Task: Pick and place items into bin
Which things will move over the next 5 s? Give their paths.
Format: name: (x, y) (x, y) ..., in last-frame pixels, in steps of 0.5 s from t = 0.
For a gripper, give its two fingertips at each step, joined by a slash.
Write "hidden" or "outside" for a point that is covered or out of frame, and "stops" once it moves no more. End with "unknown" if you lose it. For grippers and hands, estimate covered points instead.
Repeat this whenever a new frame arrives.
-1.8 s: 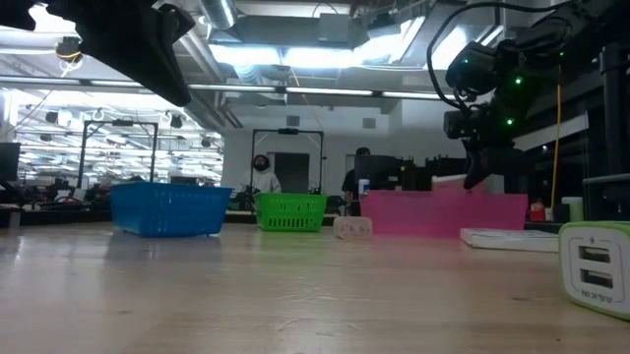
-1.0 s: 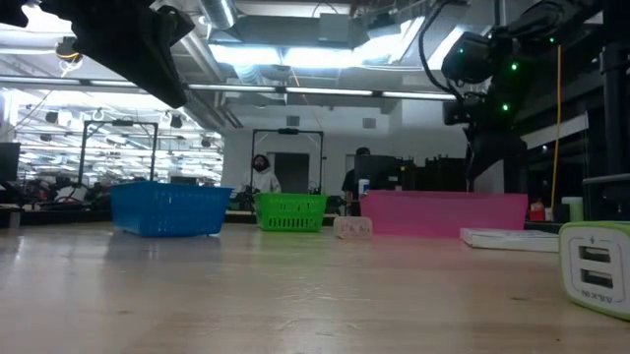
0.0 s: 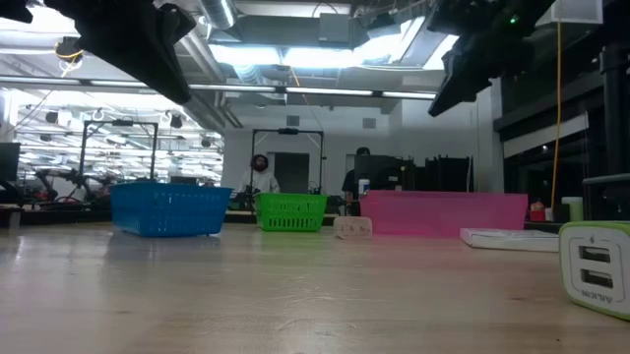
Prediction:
bundled white cable: hidden hidden hidden hidden hidden hidden hidden hidden (594, 158) (521, 66) (475, 45)
robot's left gripper: (186, 101)/(186, 101) (205, 89)/(205, 89) (215, 78)/(215, 78) (220, 79)/(219, 79) (217, 91)/(217, 91) (216, 95)/(216, 95) (216, 95)/(216, 95) (216, 95)/(216, 95) (217, 94)/(217, 94) (248, 71)/(247, 69) (298, 52)/(304, 41)
robot's right gripper: (429, 119)/(429, 119) (463, 104)/(463, 104) (560, 133)/(560, 133) outside outside outside outside outside outside (528, 84)/(528, 84) (477, 71)/(476, 71)

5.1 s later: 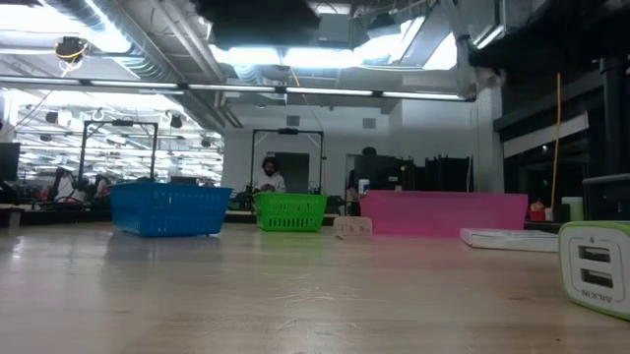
bundled white cable: (467, 44) (429, 34) (388, 27) (348, 19) (333, 20) (310, 32) (290, 81) (275, 129) (278, 167) (283, 180) (286, 188)
robot's left gripper: (310, 39)/(318, 24) (345, 0)/outside outside outside outside outside (301, 57)/(301, 57) (282, 115)/(283, 114) (290, 160)/(291, 159) (289, 181)/(291, 179) (291, 178)/(296, 174)
robot's right gripper: (467, 66)/(467, 66) (426, 48)/(426, 48) (356, 29)/(356, 29) (340, 32)/(340, 32) (339, 29)/(339, 29) (346, 18)/(345, 24) (371, 73)/(372, 74) (378, 92)/(378, 93) stops

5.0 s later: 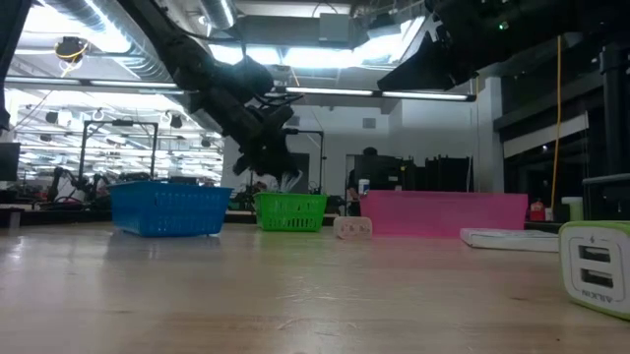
bundled white cable: (286, 188) (290, 212) stops
robot's left gripper: (291, 178)/(296, 174) (298, 147)/(301, 143) (284, 67)/(284, 64) (238, 47)/(238, 47) (114, 50)/(114, 50) outside outside outside outside outside outside
robot's right gripper: (378, 92)/(378, 92) (378, 92)/(378, 92) (379, 97)/(379, 97) (373, 111)/(373, 111) (380, 105)/(380, 105) (388, 114)/(388, 114) (399, 106)/(399, 106) (400, 105)/(400, 105) (400, 105)/(400, 105) (397, 100)/(397, 100) (400, 94)/(399, 94)

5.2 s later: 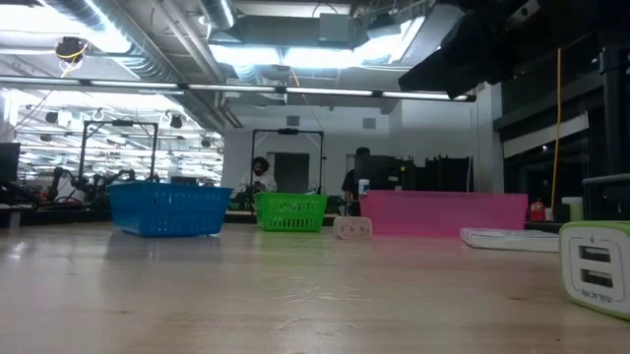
bundled red cable: hidden hidden (62, 120) (155, 67) (219, 82) (260, 102) (282, 121) (288, 169) (283, 182) (281, 186) (282, 204)
robot's left gripper: outside outside outside (139, 79)/(138, 78) (205, 97)/(204, 95) (264, 124)/(265, 123) (279, 129)/(281, 128) (291, 170)/(292, 169) (284, 182)/(286, 180) (279, 186)/(283, 183) (279, 186)/(286, 181)
robot's right gripper: (399, 92)/(399, 92) (398, 91)/(398, 91) (398, 91)/(398, 91) (400, 95)/(400, 95) (401, 97)/(401, 97) (396, 95)/(396, 95) (378, 108)/(378, 108) (371, 111)/(371, 111) stops

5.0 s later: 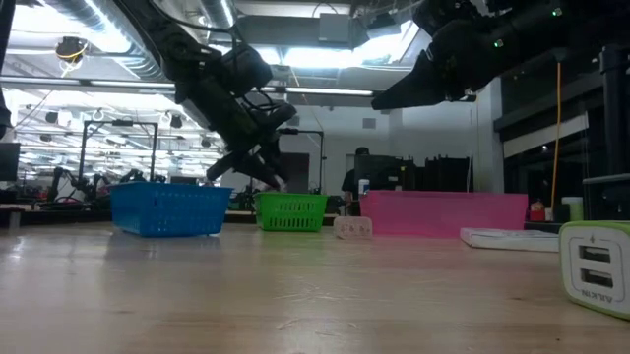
robot's left gripper: (279, 186)/(286, 181) (296, 123)/(298, 119) (296, 39)/(296, 38) (280, 44)/(280, 44) (303, 72)/(303, 71) (336, 121)/(336, 121) (377, 127)/(377, 127) (385, 153)/(385, 153) stops
robot's right gripper: (371, 112)/(371, 112) (371, 111)/(371, 111) (371, 111)/(371, 111) (373, 113)/(373, 113) (407, 122)/(407, 122) (476, 156)/(476, 156) (513, 175)/(513, 175) (530, 210)/(530, 210) (529, 227)/(529, 227) stops

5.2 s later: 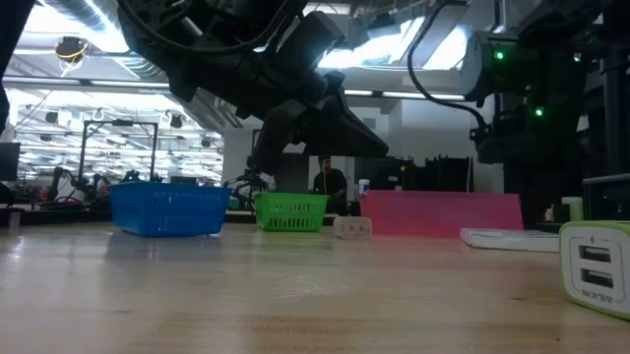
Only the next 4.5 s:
flat white box: (513, 240) (508, 235) (504, 234) (494, 233) (490, 234) (486, 234) (483, 233) (480, 233) (484, 228) (488, 223)
robot's left gripper: (385, 152)/(385, 152) (384, 152)/(384, 153) (386, 148)/(383, 158) (397, 157)/(388, 181) (434, 193)/(425, 221) (438, 207)/(426, 234) (437, 210)/(425, 236) (437, 208)/(425, 233) (450, 192)/(440, 218) (454, 191)/(446, 212)
robot's right gripper: (528, 229)/(528, 229) (527, 244)/(527, 244) (527, 246)/(527, 246) (514, 246)/(514, 246) (513, 245)/(513, 245) (510, 245)/(510, 245) (508, 244)/(508, 244) (504, 243)/(504, 243) (503, 243)/(503, 243) (494, 241)/(494, 241)

